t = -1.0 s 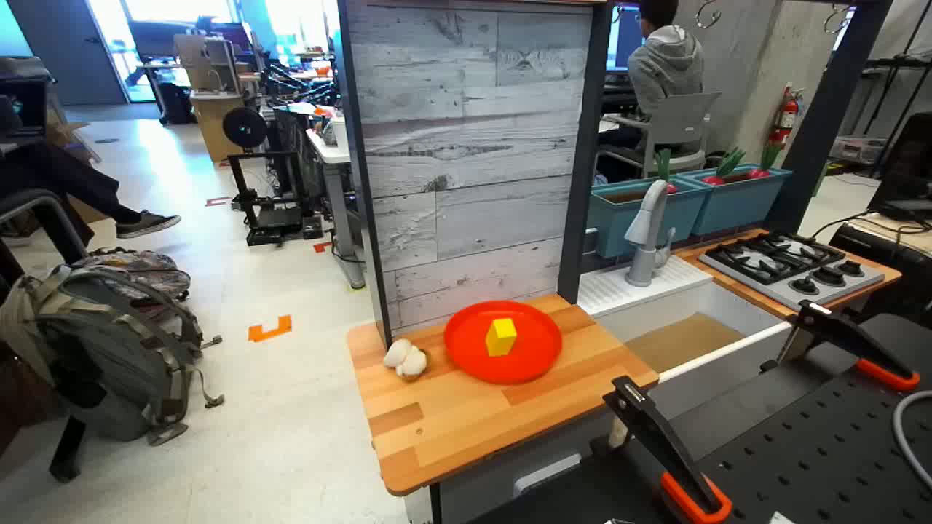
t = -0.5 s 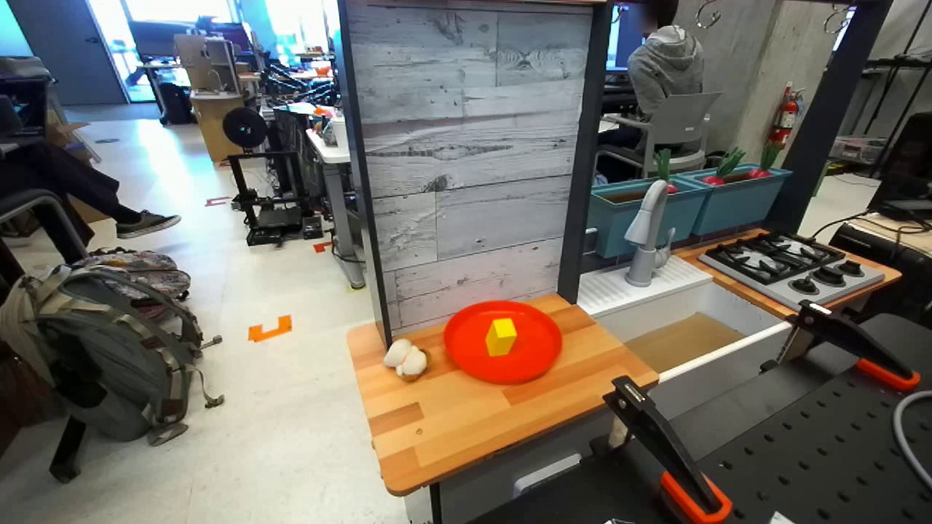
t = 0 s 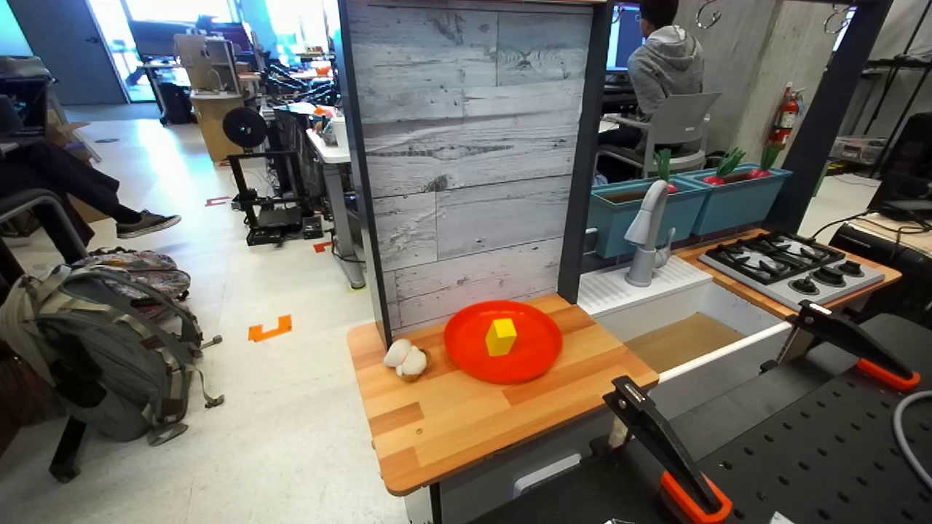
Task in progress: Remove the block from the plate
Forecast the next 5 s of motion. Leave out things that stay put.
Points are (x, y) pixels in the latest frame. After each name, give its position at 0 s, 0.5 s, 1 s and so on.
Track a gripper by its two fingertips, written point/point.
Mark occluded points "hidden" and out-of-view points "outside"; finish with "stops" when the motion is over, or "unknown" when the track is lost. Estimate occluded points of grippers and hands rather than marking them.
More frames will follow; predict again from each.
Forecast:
yellow block: (501, 336) (501, 336) (501, 336) (501, 336) (501, 336) (501, 336) (503, 336) (511, 336) (522, 338) (569, 330) (617, 318)
gripper: outside (589, 84)/(497, 85) (546, 222)/(475, 226) (545, 290)/(484, 301) (546, 301)/(487, 314) (540, 302)/(483, 314) (540, 331)/(489, 343) (517, 340)/(497, 345) (517, 343)/(499, 346) (576, 350)/(557, 351) (626, 332)/(606, 331)

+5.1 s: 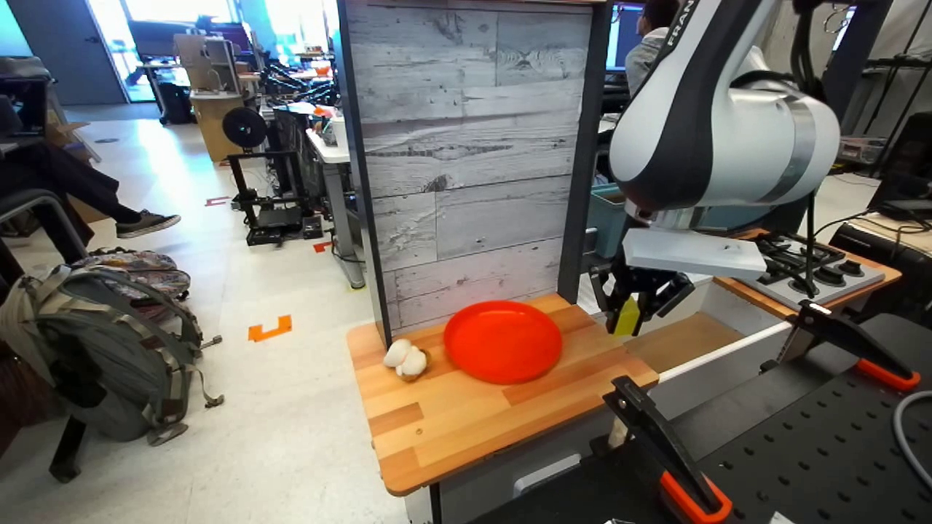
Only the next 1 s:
yellow block: (625, 316) (605, 326) (588, 330)
gripper: (631, 332)/(612, 330) (611, 342)/(592, 341) (603, 341)/(573, 339)

